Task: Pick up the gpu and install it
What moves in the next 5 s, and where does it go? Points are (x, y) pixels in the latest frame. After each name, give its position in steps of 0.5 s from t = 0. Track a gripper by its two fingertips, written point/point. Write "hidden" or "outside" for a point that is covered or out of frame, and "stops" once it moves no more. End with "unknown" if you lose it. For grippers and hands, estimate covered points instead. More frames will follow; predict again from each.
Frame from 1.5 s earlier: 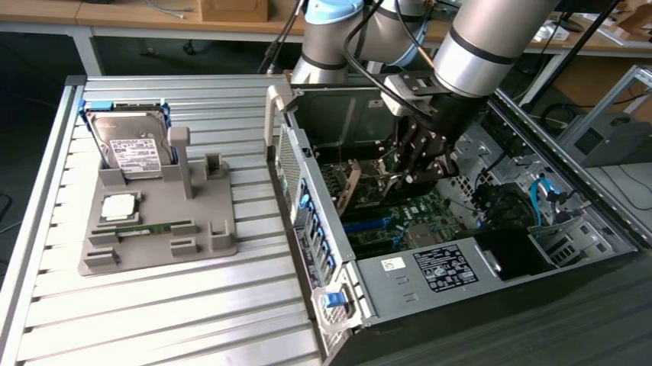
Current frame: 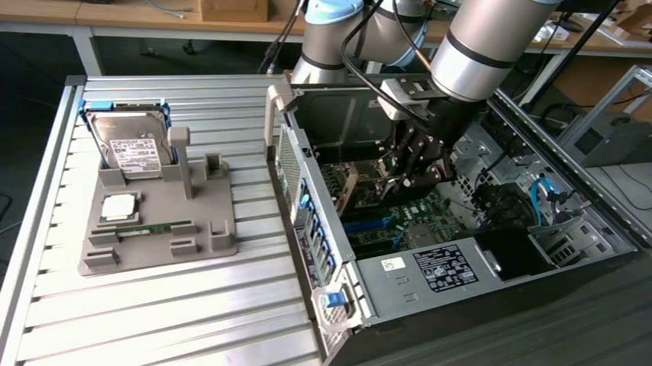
graphics card with metal bracket: (385, 194) (384, 195) (384, 195) (383, 196) (382, 196) (381, 197) (379, 198) (377, 199) (376, 200) (374, 201) (371, 202)
gripper: (393, 181)/(398, 190) (393, 181)/(398, 190) (398, 181)/(403, 190) (399, 181)/(404, 190) (396, 182)/(401, 191) (391, 184)/(396, 193) (389, 186)/(394, 194) (388, 187)/(393, 196) (387, 188)/(392, 197) (385, 188)/(390, 197) (381, 189)/(386, 198)

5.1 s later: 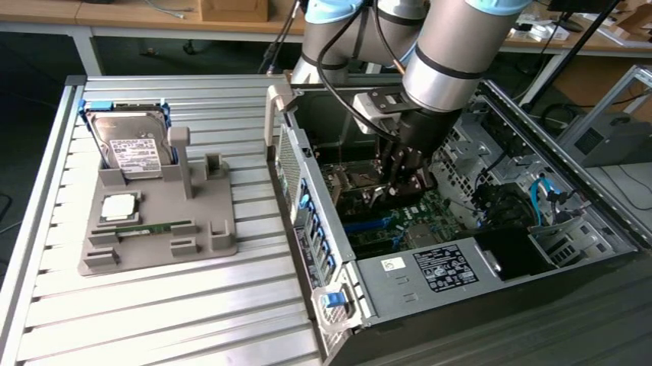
gripper: (381, 189)/(385, 198) (380, 190)/(385, 199) (376, 192)/(381, 200) (375, 192)/(380, 201) (374, 194)/(378, 202) (373, 194)/(377, 203) (369, 195)/(373, 204) stops

